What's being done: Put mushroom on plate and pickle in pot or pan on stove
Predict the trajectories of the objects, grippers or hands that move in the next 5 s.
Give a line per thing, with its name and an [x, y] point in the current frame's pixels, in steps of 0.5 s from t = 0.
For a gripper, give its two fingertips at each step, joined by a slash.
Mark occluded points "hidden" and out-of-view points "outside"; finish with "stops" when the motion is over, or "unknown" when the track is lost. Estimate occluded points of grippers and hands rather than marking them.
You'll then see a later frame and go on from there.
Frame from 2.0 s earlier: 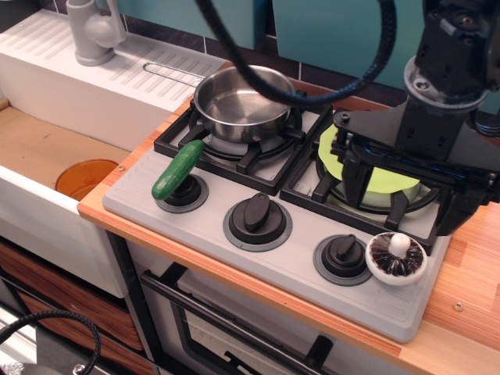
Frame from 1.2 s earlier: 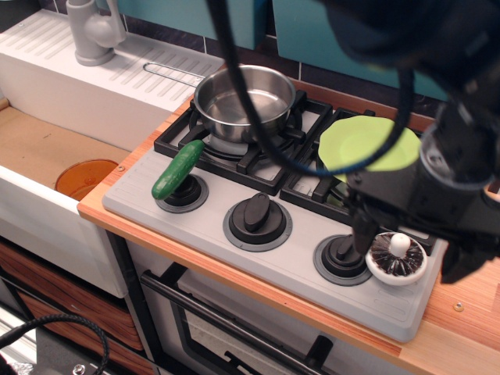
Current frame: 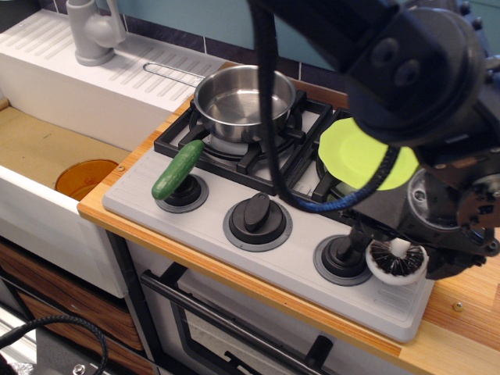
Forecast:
white toy mushroom: [397, 259] [399, 257] [409, 255] [429, 264] [426, 235] [431, 165] [409, 94] [392, 93] [392, 100] [384, 137] [386, 141]
black robot gripper: [354, 253]/[431, 278] [355, 256]/[433, 281] [381, 263]/[442, 281] [413, 277]/[443, 287] [411, 245]/[440, 255] [414, 168]/[444, 178] [391, 96]/[420, 105] [373, 95]/[399, 104] [373, 103]/[400, 112] [364, 108]/[408, 122] [335, 81]/[403, 104]

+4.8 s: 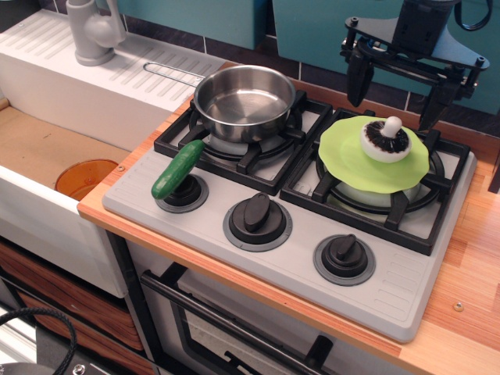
green toy pickle: [178, 170] [178, 170] [178, 170] [178, 170] [178, 170] [178, 170] [178, 170] [178, 170] [178, 170] [176, 164] [173, 139]
black robot gripper: [355, 105]/[424, 129] [306, 54]/[373, 77] [261, 37]/[323, 66] [217, 20]/[274, 55] [183, 50]/[241, 82] [152, 92]/[212, 119] [136, 130]/[196, 154] [145, 150]/[202, 174] [152, 158]/[205, 182] [162, 154]/[195, 170] [167, 131]/[189, 142]

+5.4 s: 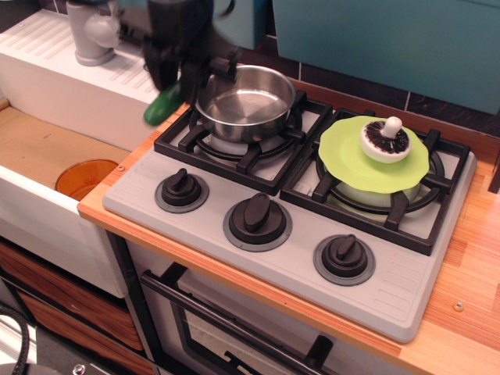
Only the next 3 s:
green toy pickle: [170, 98] [226, 60] [245, 83] [242, 98] [232, 104] stops
black robot gripper: [162, 90]/[187, 102] [217, 52]/[243, 62] [234, 52]/[265, 62] [232, 55]/[277, 71] [228, 53]/[285, 74] [200, 50]/[262, 73] [168, 53]/[234, 77]

